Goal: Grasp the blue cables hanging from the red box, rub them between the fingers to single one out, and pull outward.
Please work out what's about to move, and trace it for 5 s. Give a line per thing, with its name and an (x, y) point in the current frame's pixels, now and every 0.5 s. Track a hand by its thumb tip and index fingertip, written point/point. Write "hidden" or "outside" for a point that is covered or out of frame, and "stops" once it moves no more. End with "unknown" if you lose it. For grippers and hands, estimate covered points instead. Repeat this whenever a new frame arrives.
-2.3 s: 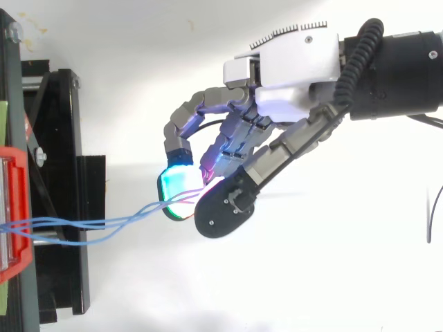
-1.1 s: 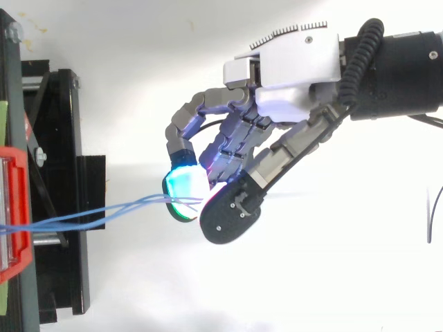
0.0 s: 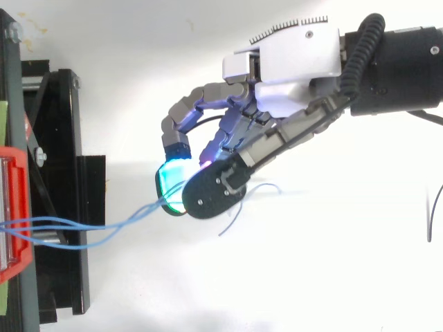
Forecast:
blue cables: (114, 224) (105, 205) (108, 201) (102, 201) (100, 200) (100, 200) (100, 199) (103, 202) (107, 206) stops
five-fingered robot hand: (190, 205)/(179, 208) (202, 207)/(181, 188) (210, 209)/(186, 182) (194, 198)/(187, 182) (192, 194)/(188, 181) (191, 192)/(188, 181) (190, 192)/(188, 180) (199, 201)/(188, 180) (205, 207)/(188, 181) (200, 203)/(188, 180) (205, 208)/(188, 180)

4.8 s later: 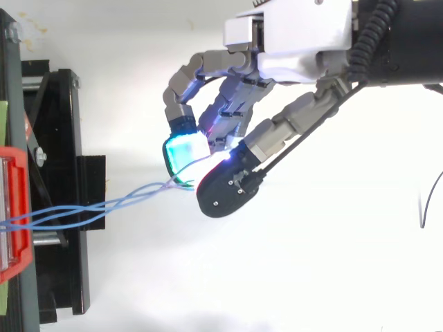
five-fingered robot hand: (204, 207)/(188, 180) (207, 210)/(188, 180) (202, 202)/(191, 179) (197, 194)/(193, 179) (192, 187)/(195, 178) (216, 186)/(219, 180) (213, 187)/(213, 181) (197, 188)/(190, 183) stops

